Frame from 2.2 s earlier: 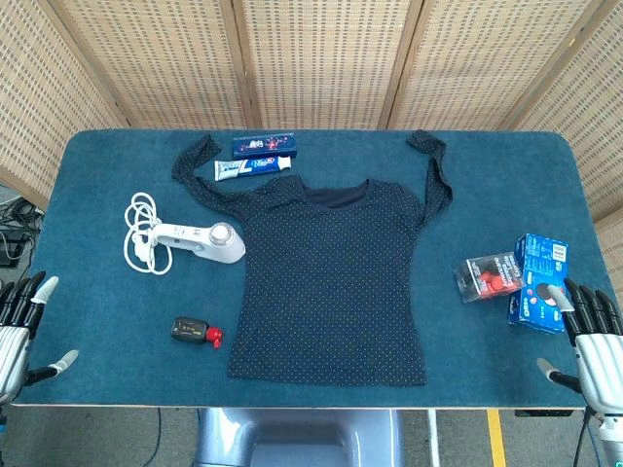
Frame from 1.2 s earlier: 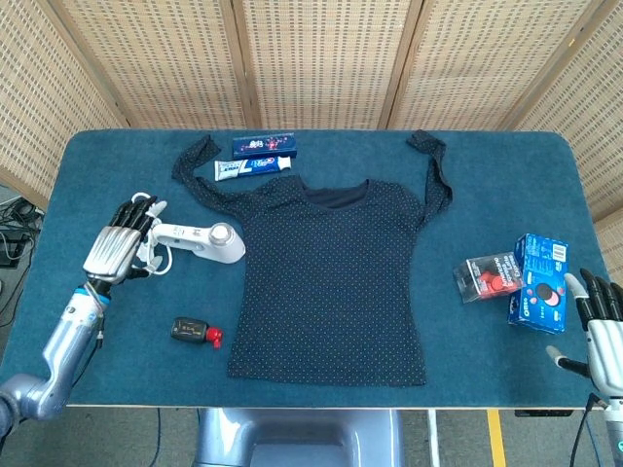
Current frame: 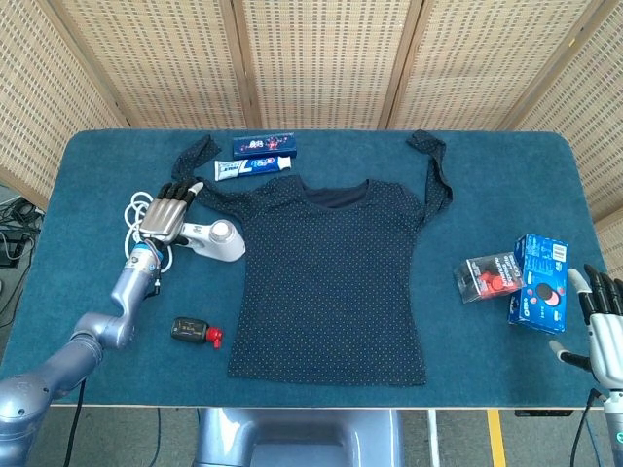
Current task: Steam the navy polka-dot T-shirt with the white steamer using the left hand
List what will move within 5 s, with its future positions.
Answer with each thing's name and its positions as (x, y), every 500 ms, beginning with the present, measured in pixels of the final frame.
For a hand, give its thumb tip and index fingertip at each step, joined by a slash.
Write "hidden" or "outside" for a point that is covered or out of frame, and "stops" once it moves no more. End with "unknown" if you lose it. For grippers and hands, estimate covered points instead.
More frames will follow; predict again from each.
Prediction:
white steamer with cord: (194, 237) (193, 233) (196, 228) (223, 230) (273, 247) (310, 275) (319, 293) (315, 299) (299, 289) (279, 279) (293, 298)
left robot hand: (192, 241)/(202, 184) (194, 236)/(206, 185) (194, 233)/(200, 208) (214, 235)/(222, 210) (263, 249)/(276, 228) (306, 278)/(322, 260) (319, 297)/(336, 281) (316, 303)/(333, 289) (297, 293)/(313, 278) (276, 284)/(293, 269) (291, 303)/(309, 288)

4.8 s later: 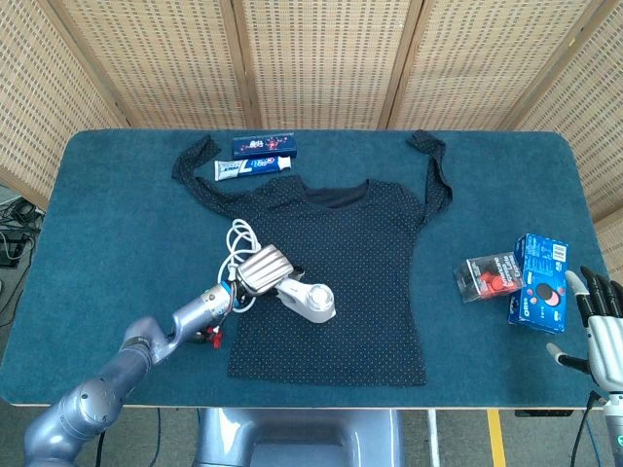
white steamer with cord: (288, 287) (301, 315) (290, 311) (264, 297) (277, 311) (288, 323) (273, 311) (255, 303) (263, 319) (264, 326) (254, 315)
left robot hand: (284, 292)/(301, 276) (301, 319)/(320, 306) (287, 315)/(308, 303) (261, 299)/(279, 284) (276, 312)/(295, 299) (288, 327)/(308, 317) (273, 313)/(292, 301) (252, 305)/(272, 290) (264, 324)/(284, 312) (265, 330)/(285, 321) (253, 318)/(274, 307)

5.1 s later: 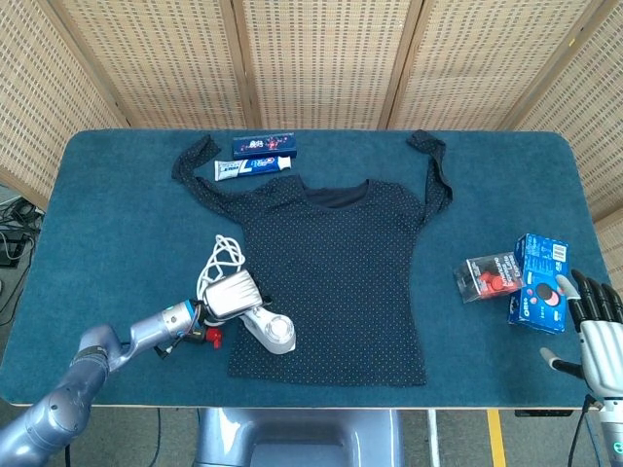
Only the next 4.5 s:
white steamer with cord: (252, 312) (256, 325) (254, 329) (239, 310) (208, 270) (164, 236) (143, 245) (155, 254) (162, 257) (162, 257)
left robot hand: (250, 314)/(271, 303) (255, 330)/(276, 320) (254, 332)/(275, 322) (238, 310)/(258, 298) (204, 271)/(222, 254) (156, 240)/(168, 214) (140, 249)/(148, 223) (152, 259)/(164, 219) (152, 269)/(166, 207) (146, 277)/(152, 215)
right robot hand: (541, 348)/(557, 275) (541, 348)/(557, 275) (540, 349)/(556, 276) (538, 350)/(553, 277) (537, 351)/(550, 278) (533, 353)/(544, 280) (530, 354)/(538, 282) (529, 356)/(538, 283) (526, 362)/(536, 287) (525, 367)/(533, 291)

